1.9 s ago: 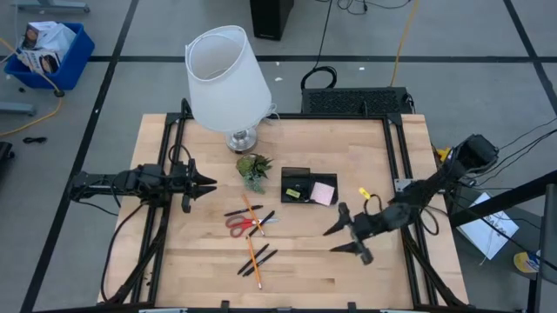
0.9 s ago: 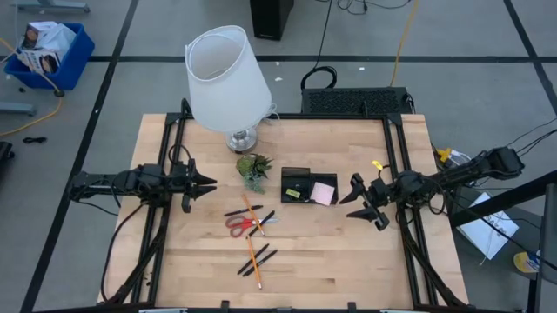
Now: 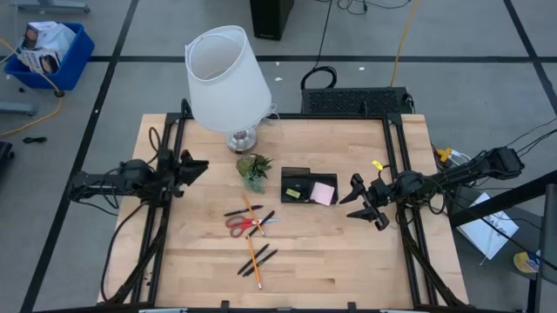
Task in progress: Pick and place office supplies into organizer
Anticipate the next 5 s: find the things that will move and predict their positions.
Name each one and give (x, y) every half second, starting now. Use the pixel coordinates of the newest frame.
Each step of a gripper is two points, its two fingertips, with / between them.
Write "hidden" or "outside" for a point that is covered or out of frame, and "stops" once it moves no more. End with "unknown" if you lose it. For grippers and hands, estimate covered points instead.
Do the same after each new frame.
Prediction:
robot's left gripper: (210, 163)/(209, 167) (233, 190)/(232, 195) (264, 206)/(264, 213) (267, 218)/(265, 224) (265, 224)/(262, 229) (264, 228)/(258, 237) (265, 228)/(260, 236) (266, 228)/(262, 234) (266, 230)/(262, 235) (269, 228)/(266, 232) (277, 226)/(276, 227)

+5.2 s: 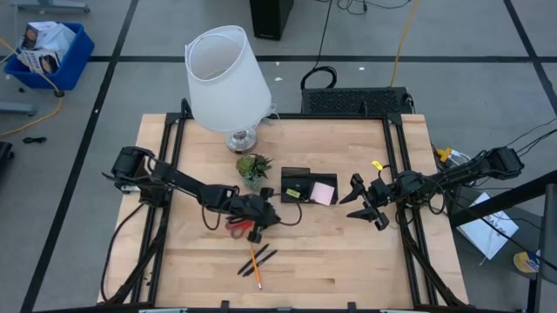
orange pencil: hidden (285, 203) (289, 189) (294, 176) (300, 176) stops
robot's left gripper: (281, 220)/(281, 220) (292, 200)/(292, 201) (297, 173)/(297, 175) (300, 160)/(299, 162) (302, 161)/(302, 170) (286, 193)/(282, 203) (267, 223)/(265, 234) (267, 244)/(261, 254) (271, 256)/(266, 267) (255, 272)/(248, 281) (255, 282)/(246, 290)

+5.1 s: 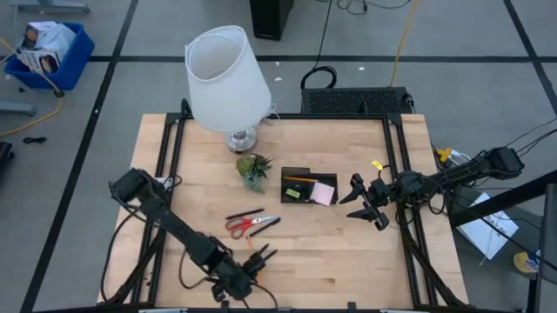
orange pencil: (255, 263) (255, 263) (255, 263) hidden hidden hidden (295, 181) (284, 185) (287, 181) (298, 178) (303, 177)
robot's left gripper: (257, 284)/(248, 291) (264, 280)/(255, 287) (266, 277)/(257, 283) (264, 279)/(261, 282) (279, 274)/(277, 276) (306, 213)/(306, 215) (299, 175)/(298, 177) (287, 182)/(286, 183) (290, 173)/(289, 175) (295, 169)/(294, 174) (298, 184)/(290, 197)

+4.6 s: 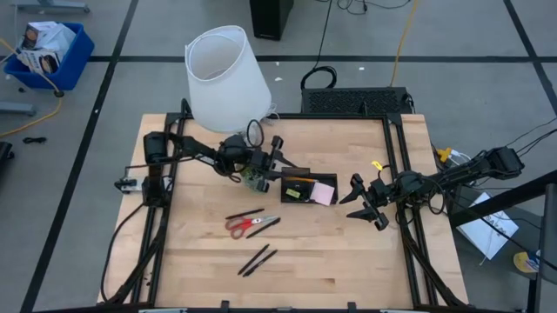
robot's left gripper: (296, 168)/(294, 176) (299, 192)/(292, 204) (288, 204)/(288, 217) (273, 214)/(276, 226) (268, 218)/(271, 230) (275, 220)/(277, 234) (276, 214)/(278, 227) (277, 215)/(279, 227) (276, 217)/(278, 230) (276, 222)/(277, 228) (277, 223)/(277, 226)

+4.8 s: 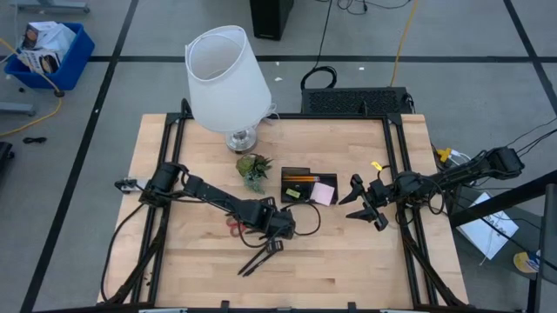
black pen: (263, 228) hidden hidden hidden hidden (308, 204) (290, 183) (283, 175) (284, 171) (297, 167) (296, 167)
robot's left gripper: (277, 223)/(277, 226) (278, 224)/(278, 226) (279, 225)/(279, 227) (281, 222)/(281, 225) (293, 215)/(294, 218) (302, 201)/(303, 204) (290, 178)/(290, 181) (285, 169)/(285, 172) (286, 166)/(285, 169) (300, 158)/(299, 160) (301, 158)/(301, 160)

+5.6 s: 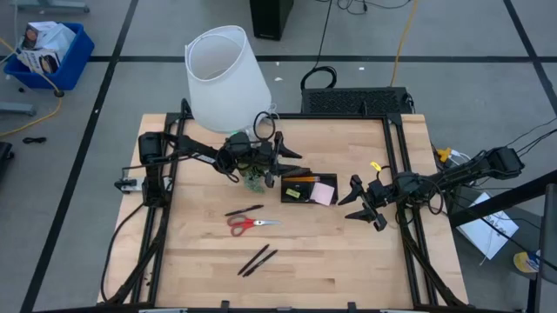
robot's left gripper: (301, 158)/(300, 167) (297, 185)/(291, 195) (290, 206)/(287, 216) (252, 204)/(253, 214) (255, 194)/(256, 204) (257, 199)/(259, 208) (260, 201)/(262, 210) (257, 203)/(260, 212) (254, 206)/(256, 215) (255, 210)/(256, 213) (257, 209)/(258, 210)

